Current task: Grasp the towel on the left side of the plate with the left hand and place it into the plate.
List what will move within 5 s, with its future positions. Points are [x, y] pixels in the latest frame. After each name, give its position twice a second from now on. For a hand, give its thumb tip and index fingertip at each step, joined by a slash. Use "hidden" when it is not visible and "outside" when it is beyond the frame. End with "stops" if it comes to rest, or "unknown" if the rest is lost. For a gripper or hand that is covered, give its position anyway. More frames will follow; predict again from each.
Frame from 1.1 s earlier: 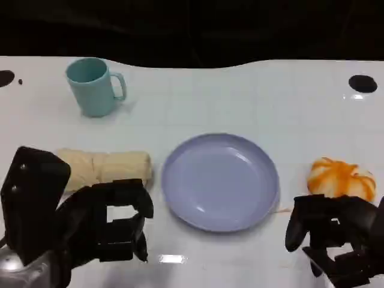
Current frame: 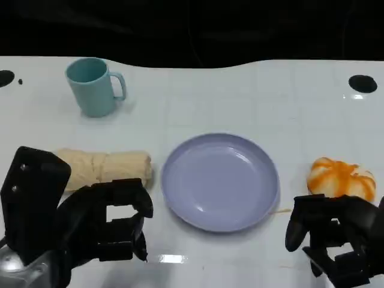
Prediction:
rolled beige towel: [95, 170] [95, 170] [95, 170] [95, 170] [94, 170] [93, 170] [111, 160] [153, 133] [201, 155] [215, 181] [211, 179]
left robot hand: [136, 240]/[149, 217] [142, 209]/[155, 179] [141, 199]/[151, 148] [126, 200]/[128, 137] [110, 189]/[110, 143] [102, 186]/[105, 155] [117, 177]/[125, 144] [154, 156]/[167, 117] [203, 175]/[215, 140] [211, 192]/[233, 154] [203, 196]/[220, 124]
right robot hand: [317, 275]/[290, 250] [316, 274]/[289, 249] [314, 274]/[287, 249] [313, 274]/[286, 249] [313, 275]/[286, 250] [312, 277]/[285, 252] [309, 275]/[282, 251] [309, 271]/[281, 246] [310, 272]/[281, 247] [310, 274]/[282, 249] [312, 275]/[285, 249]

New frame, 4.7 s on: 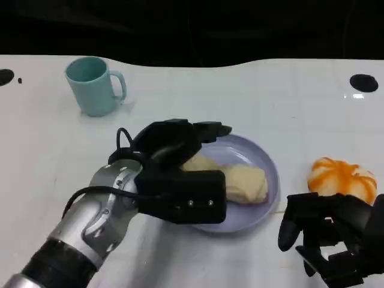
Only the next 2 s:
left robot hand: [212, 198]/[231, 129] [196, 194]/[212, 121] [182, 179]/[196, 139] [160, 204]/[173, 169] [139, 229]/[150, 200]
right robot hand: [311, 275]/[283, 250] [313, 275]/[286, 249] [313, 275]/[286, 249] [316, 276]/[289, 250] [318, 277]/[292, 252]

